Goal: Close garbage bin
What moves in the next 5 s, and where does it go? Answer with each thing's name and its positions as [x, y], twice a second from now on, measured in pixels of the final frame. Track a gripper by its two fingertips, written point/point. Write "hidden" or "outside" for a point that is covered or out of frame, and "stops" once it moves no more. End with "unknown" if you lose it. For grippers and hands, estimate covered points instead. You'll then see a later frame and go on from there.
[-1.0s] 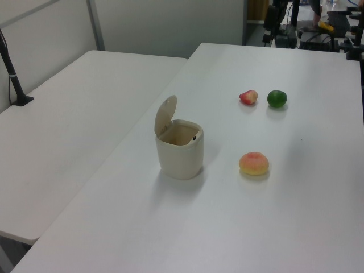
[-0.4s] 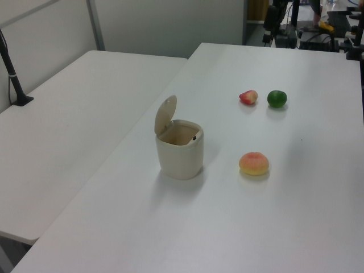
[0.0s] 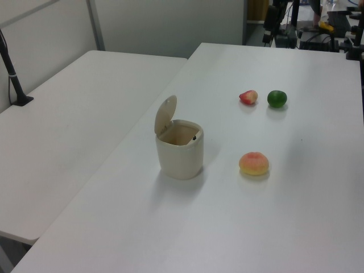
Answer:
beige garbage bin lid: [166, 115] [166, 115] [166, 115] [166, 115] [166, 115] [166, 115] [166, 115] [166, 115] [166, 115] [171, 119] [175, 125]
gripper: [273, 36]/[266, 43] [270, 42]/[267, 46] [265, 53]/[265, 53] [250, 61]/[250, 61] [218, 62]/[218, 62] [193, 65]/[193, 65] [175, 77]/[175, 77] [170, 90]/[170, 90] [169, 95]/[169, 95] [175, 108]/[175, 108] [182, 118]/[182, 118]

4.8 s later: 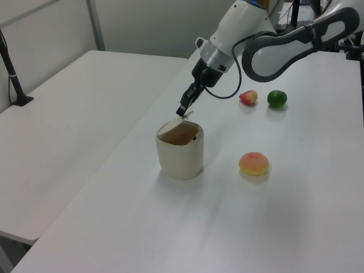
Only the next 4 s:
beige garbage bin lid: [174, 123] [177, 128] [179, 131] stops
gripper: [179, 114]/[179, 114] [184, 125]/[183, 125] [186, 132]/[186, 132] [188, 135]/[188, 135] [188, 134]/[188, 134] [196, 118]/[196, 118] [239, 78]/[235, 82] [277, 43]/[266, 50] [288, 34]/[276, 40]

